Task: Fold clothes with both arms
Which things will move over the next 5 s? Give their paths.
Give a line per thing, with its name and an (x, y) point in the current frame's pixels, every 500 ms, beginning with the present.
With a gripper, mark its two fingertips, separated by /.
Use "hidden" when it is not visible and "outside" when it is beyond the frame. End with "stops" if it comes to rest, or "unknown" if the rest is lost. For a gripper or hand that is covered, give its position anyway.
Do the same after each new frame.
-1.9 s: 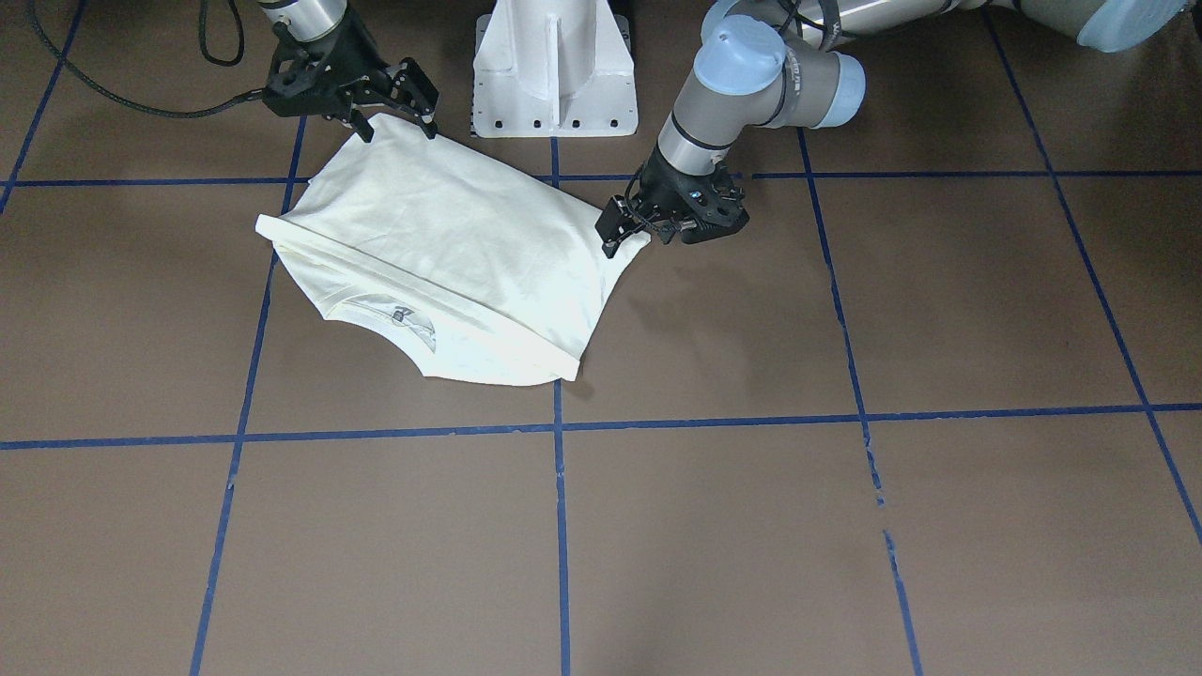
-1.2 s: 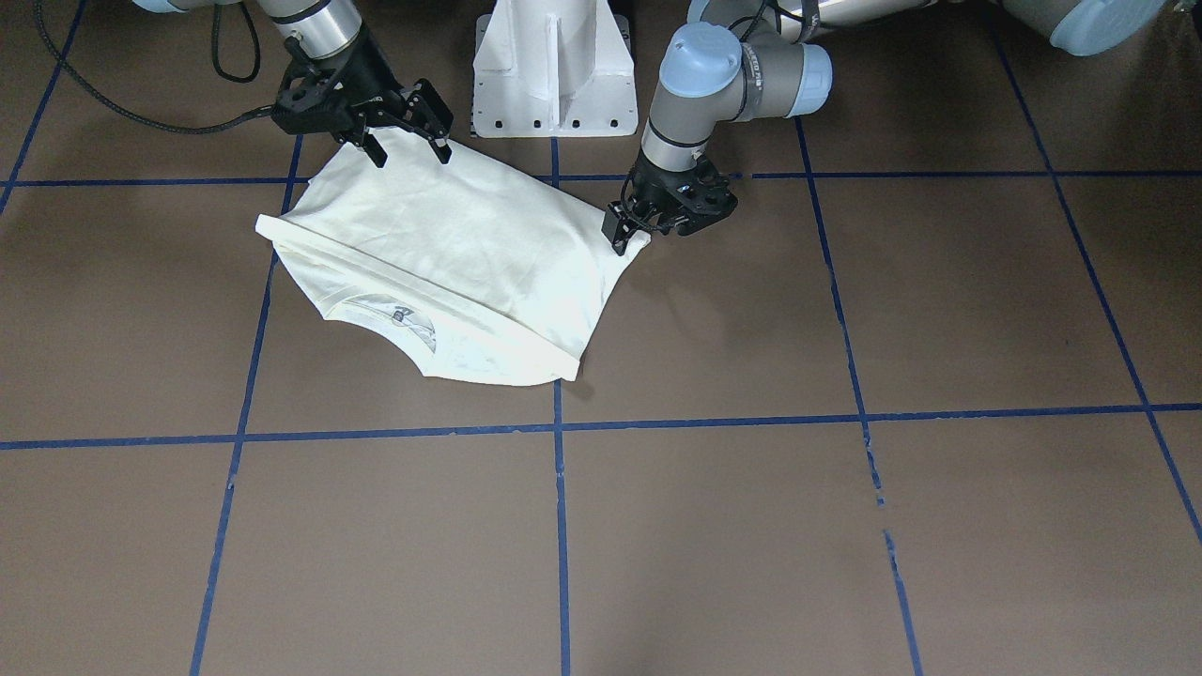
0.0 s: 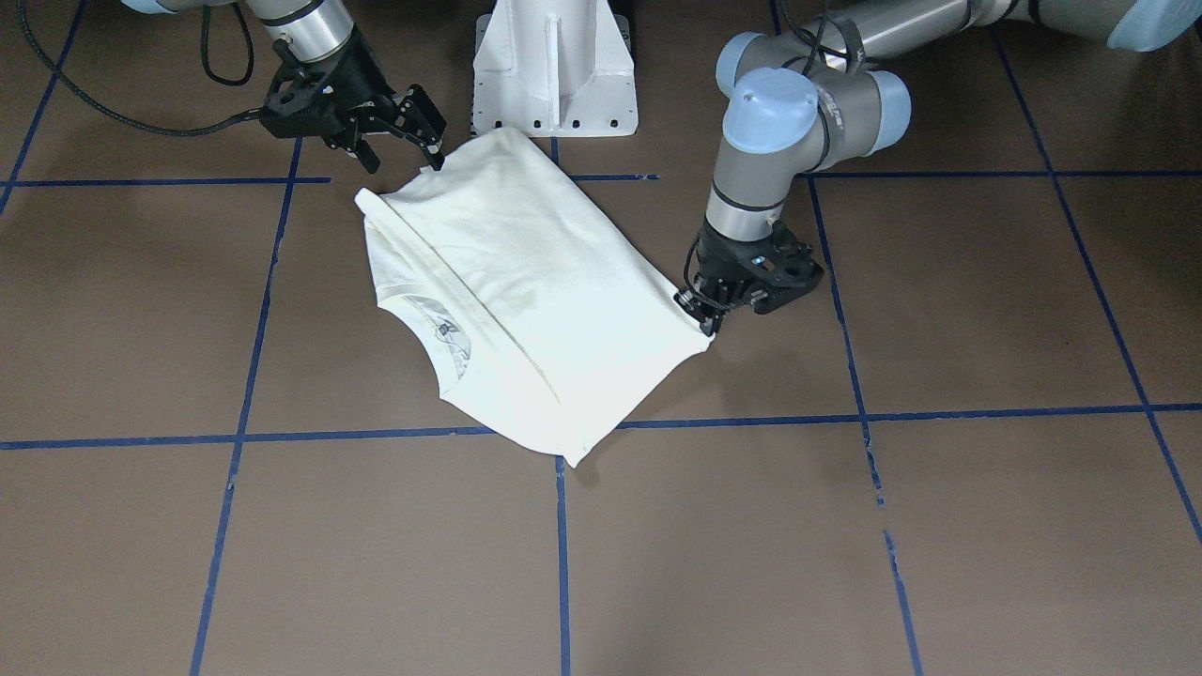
white T-shirt: (528, 295) (562, 331) (576, 358) (582, 370) stops
robot's left gripper: (706, 331)/(704, 332) (714, 478)/(713, 478) (696, 527)/(684, 530) (771, 511)/(703, 525) (800, 402)/(730, 409) (820, 317)/(750, 316) (821, 310)/(752, 308) (821, 311)/(753, 310) (819, 310)/(750, 309) (808, 306)/(740, 305) (794, 301)/(727, 300)
robot's right gripper: (440, 167)/(380, 170) (434, 180)/(374, 182) (433, 189)/(374, 189) (458, 212)/(397, 212) (488, 234)/(422, 234) (530, 253)/(465, 251) (544, 241)/(483, 239) (532, 235)/(473, 231) (519, 231)/(460, 226) (489, 229)/(429, 223) (452, 250)/(388, 242)

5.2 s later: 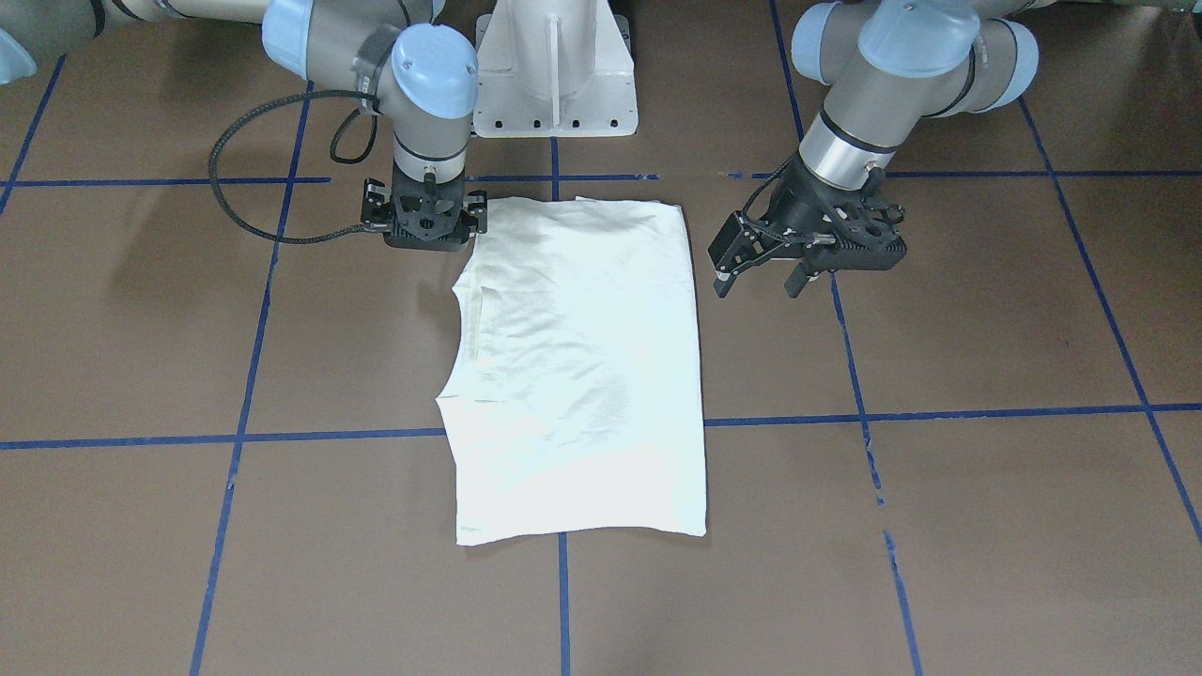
robot's left gripper: (786, 296)/(720, 295) (728, 241)/(675, 253) (693, 208)/(653, 223) (682, 215)/(657, 225) (666, 217)/(665, 217) (656, 198)/(655, 198) stops
robot's right gripper: (457, 243)/(391, 238) (487, 217)/(419, 222) (502, 202)/(434, 210) (505, 202)/(437, 210) (505, 200)/(437, 208) (532, 177)/(471, 175) (541, 191)/(489, 176) (534, 212)/(483, 195) (529, 222)/(478, 204) stops

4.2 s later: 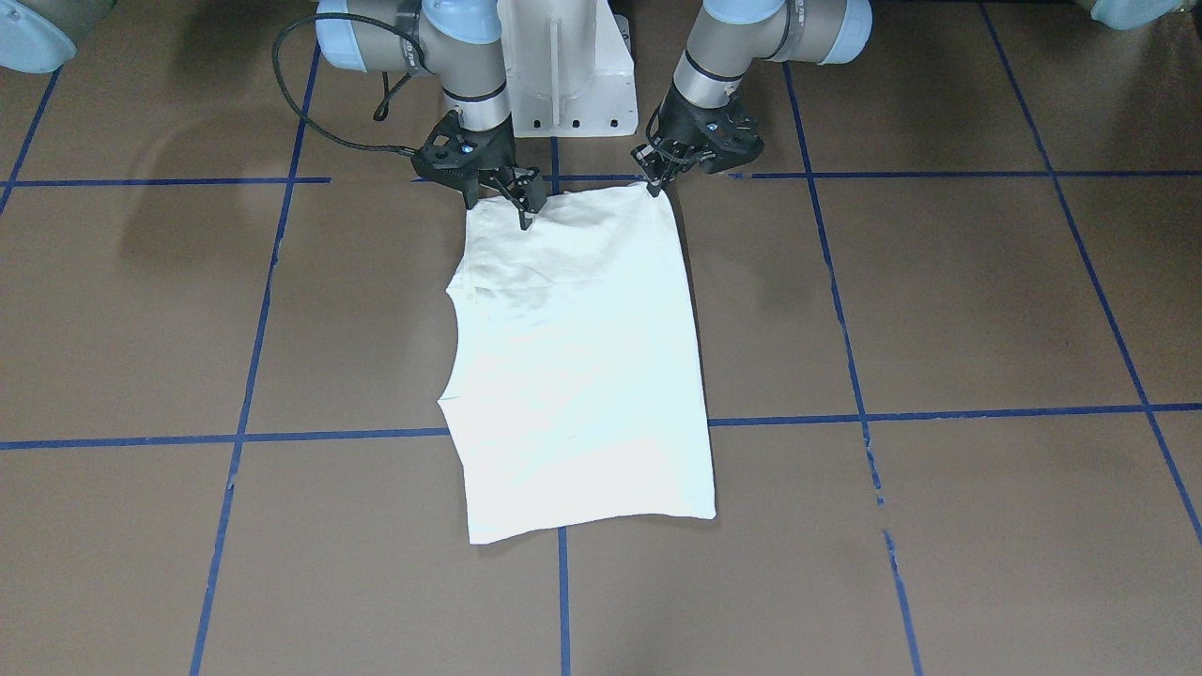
white T-shirt: (580, 364) (580, 364) (580, 364) (580, 364) (582, 359) (583, 355) (583, 341) (581, 306) (589, 322) (602, 368) (608, 403)
robot's left gripper: (653, 195)/(652, 195) (654, 195)/(653, 195) (653, 194)/(652, 195) (652, 194)/(651, 195) (652, 194)/(651, 195) (649, 193)/(648, 193) (631, 159)/(630, 159) (613, 118)/(612, 118) (624, 142)/(623, 142) (656, 286)/(655, 286) (710, 396)/(709, 396)
robot's right gripper: (526, 226)/(475, 208) (523, 227)/(473, 208) (520, 227)/(470, 208) (520, 227)/(474, 209) (505, 225)/(490, 219) (506, 222)/(504, 221) (491, 201)/(489, 201) (485, 166)/(483, 165) (497, 216)/(494, 215) (546, 364)/(543, 363) (541, 437)/(538, 436)

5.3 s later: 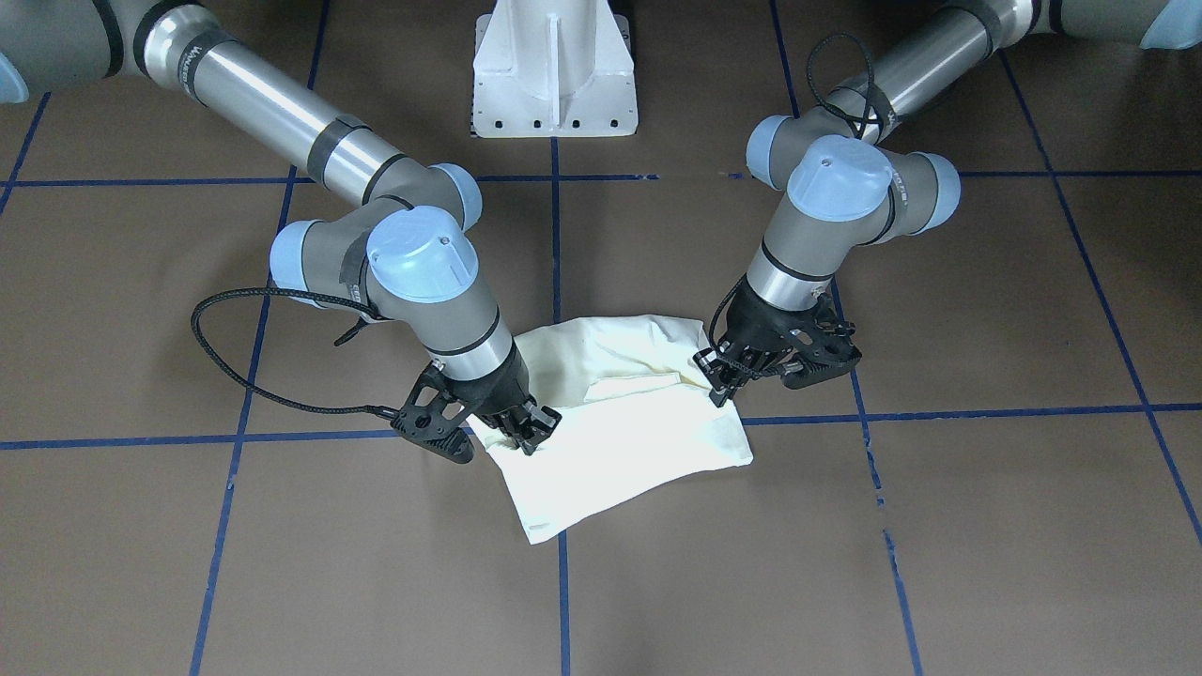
robot's left gripper: (717, 403)/(716, 403) (727, 410)/(725, 411) (739, 421)/(732, 424) (791, 427)/(743, 441) (720, 370)/(670, 375) (708, 367)/(664, 370) (716, 372)/(672, 376) (709, 375)/(665, 380) (689, 367)/(643, 370) (666, 324)/(620, 321) (644, 278)/(599, 270)
robot's right gripper: (532, 448)/(529, 447) (533, 460)/(530, 459) (533, 482)/(516, 474) (537, 499)/(476, 472) (528, 490)/(459, 468) (513, 490)/(441, 469) (508, 490)/(437, 469) stops

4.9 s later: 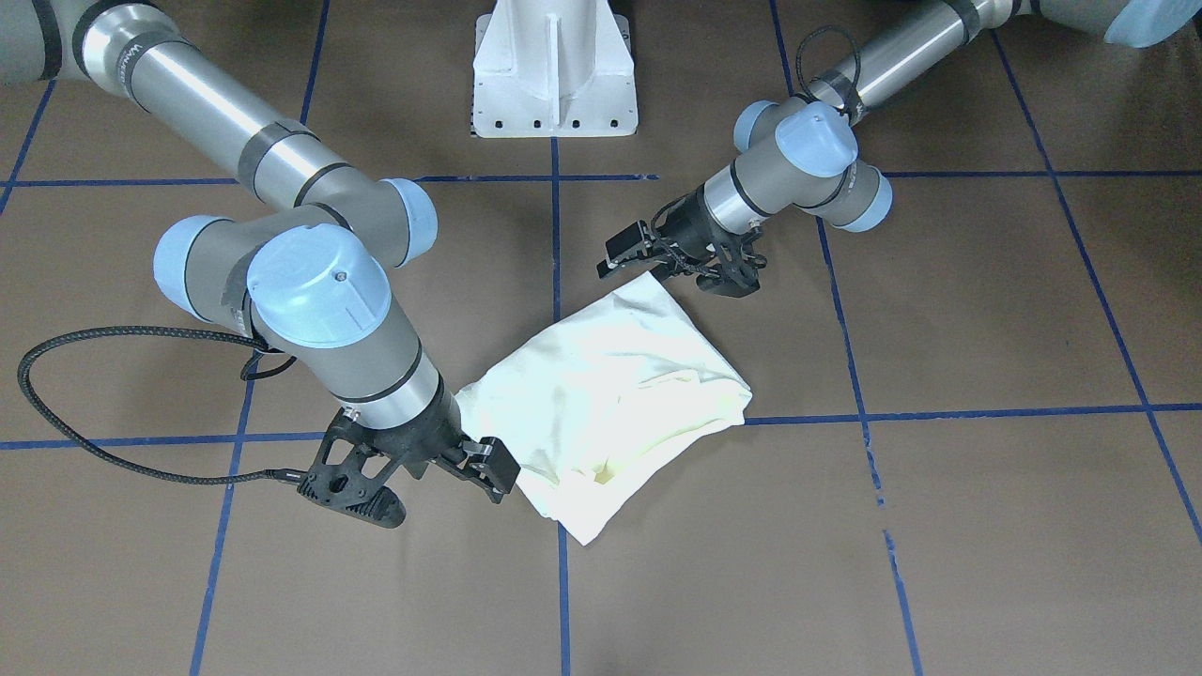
robot's left gripper: (646, 284)/(601, 277) (690, 283)/(643, 271) (822, 340)/(769, 325) (956, 380)/(894, 363) (992, 386)/(929, 370) (1003, 389)/(939, 373) (1017, 392)/(953, 377) (1033, 395)/(969, 381) (1044, 398)/(981, 386) (1052, 401)/(988, 389) (1195, 436)/(1115, 420)
robot's right gripper: (499, 494)/(427, 473) (523, 467)/(451, 450) (556, 406)/(481, 400) (589, 364)/(520, 383) (627, 384)/(564, 408) (647, 400)/(585, 424) (686, 425)/(624, 453) (703, 433)/(640, 462) (697, 423)/(638, 452) (711, 427)/(647, 455) (589, 456)/(501, 473)

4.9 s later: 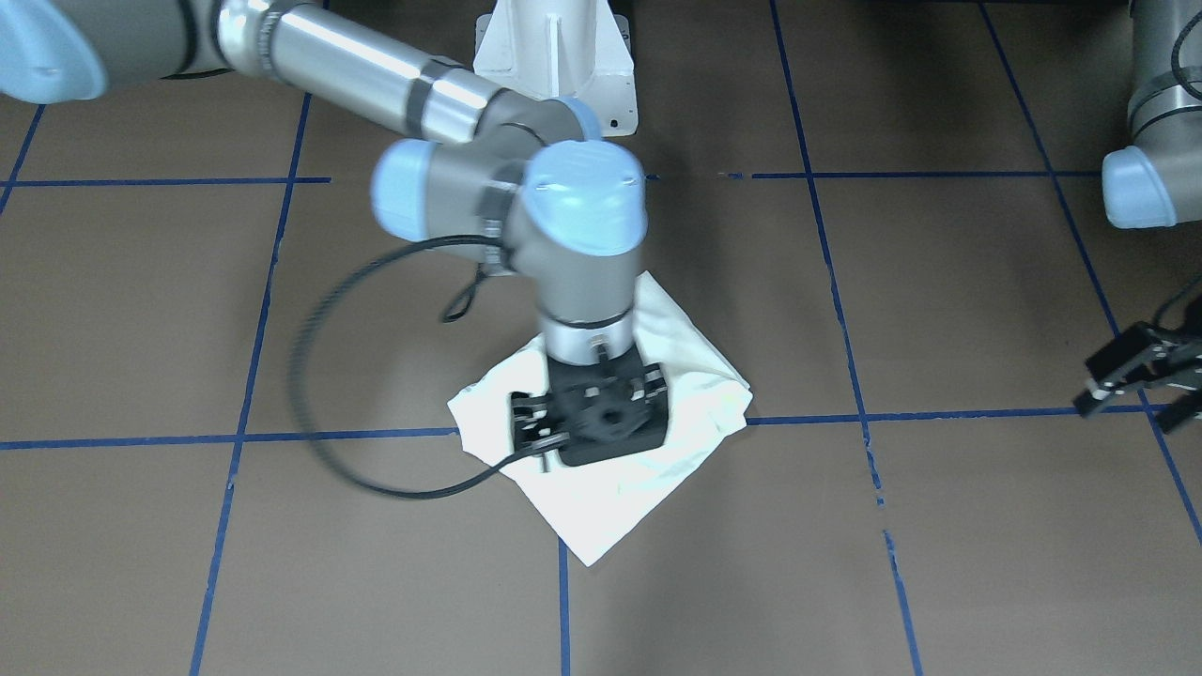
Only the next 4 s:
robot's left gripper: (1154, 429)/(1079, 413) outside outside outside outside outside stops
robot's right gripper: (638, 446)/(556, 465) (249, 502)/(137, 529) outside outside outside outside outside outside outside

